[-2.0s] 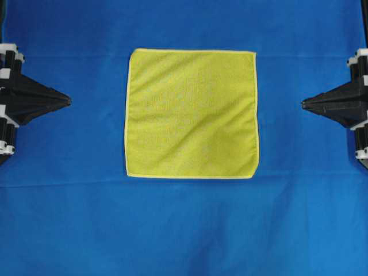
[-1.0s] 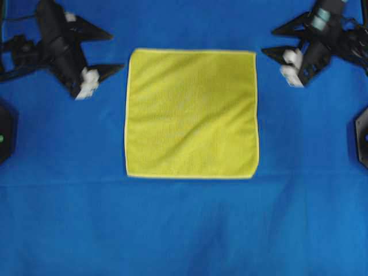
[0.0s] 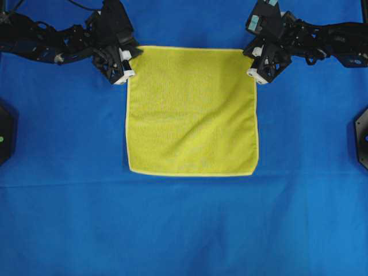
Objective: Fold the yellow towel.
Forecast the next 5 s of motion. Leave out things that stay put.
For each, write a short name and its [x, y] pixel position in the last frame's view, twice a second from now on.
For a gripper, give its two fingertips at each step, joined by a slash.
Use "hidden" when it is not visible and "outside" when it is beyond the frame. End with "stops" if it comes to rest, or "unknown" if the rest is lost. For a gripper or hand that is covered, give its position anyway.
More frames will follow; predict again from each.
yellow towel: [192, 112] [191, 107] [191, 113] [191, 129] [190, 138] [190, 140] [190, 140] [190, 140] [190, 140] [191, 137] [201, 116]
robot's left gripper: [140, 40]/[144, 49] [141, 37]/[142, 41] [141, 54]/[143, 58] [138, 126]/[138, 130] [140, 160]/[139, 165] [140, 151]/[138, 174] [141, 117]/[142, 145] [139, 96]/[142, 122] [136, 102]/[137, 116] [136, 107]/[136, 111] [142, 95]/[143, 100]
robot's right gripper: [244, 55]/[249, 46] [246, 50]/[251, 41] [250, 59]/[255, 50] [252, 121]/[255, 111] [250, 151]/[252, 140] [243, 163]/[248, 135] [244, 140]/[251, 109] [244, 118]/[254, 91] [245, 116]/[253, 97] [248, 113]/[252, 104] [261, 93]/[265, 83]

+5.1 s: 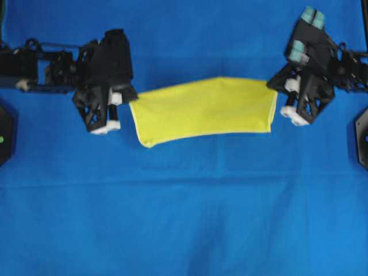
yellow towel: [204, 110] [204, 107] [220, 92] [211, 86] [215, 87] [266, 88] [250, 94] [233, 100] [217, 106] [207, 112] [205, 113]
robot's left gripper: [142, 92]/[142, 97] [141, 98]/[141, 103] [169, 142]/[169, 148] [212, 160]/[211, 166] [223, 162]/[222, 168] [271, 171]/[270, 177] [235, 171]/[234, 176] [203, 167]/[202, 172] [202, 166]/[201, 175] [190, 148]/[184, 184] [166, 113]/[162, 153]
robot's right gripper: [264, 89]/[269, 79] [267, 84]/[272, 73] [258, 37]/[264, 27] [214, 9]/outside [214, 10]/outside [270, 14]/[278, 4] [238, 27]/[244, 18] [201, 31]/[206, 22] [198, 36]/[212, 12] [205, 35]/[222, 8] [250, 61]/[264, 26]

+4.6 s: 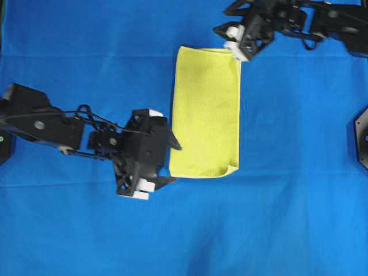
yellow towel: [205, 113] [205, 113] [205, 113] [205, 113] [205, 113] [205, 113] [206, 112] [206, 111] [206, 111] [206, 115] [206, 133]
robot's left gripper: [185, 146]/[179, 183] [156, 98]/[154, 139] [131, 73]/[133, 113] [143, 57]/[148, 95] [181, 40]/[191, 71] [182, 37]/[193, 63] [182, 45]/[188, 58] [184, 50]/[186, 55] [184, 42]/[186, 47] [184, 69]/[186, 74] [182, 131]/[181, 137]
robot's right gripper: [210, 35]/[228, 7] [265, 63]/[279, 26] [283, 76]/[296, 40] [276, 61]/[292, 29] [239, 58]/[255, 31] [231, 68]/[246, 44] [236, 63]/[241, 54] [235, 62]/[241, 54] [239, 52]/[245, 43] [236, 76]/[241, 66] [239, 122]/[242, 112]

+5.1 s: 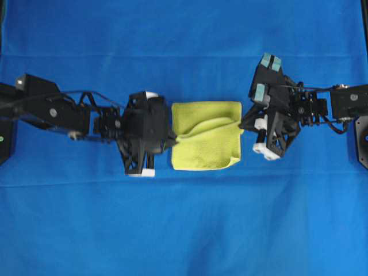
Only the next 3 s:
robot's left gripper: [181, 141]/[180, 147] [181, 154]/[180, 163] [184, 146]/[181, 167] [173, 144]/[169, 168] [124, 127]/[119, 154] [72, 115]/[66, 143] [57, 112]/[52, 139]
robot's right gripper: [240, 129]/[243, 118] [239, 143]/[242, 132] [232, 158]/[240, 129] [239, 164]/[244, 132] [283, 134]/[285, 97] [316, 122]/[318, 86] [315, 125]/[317, 91]

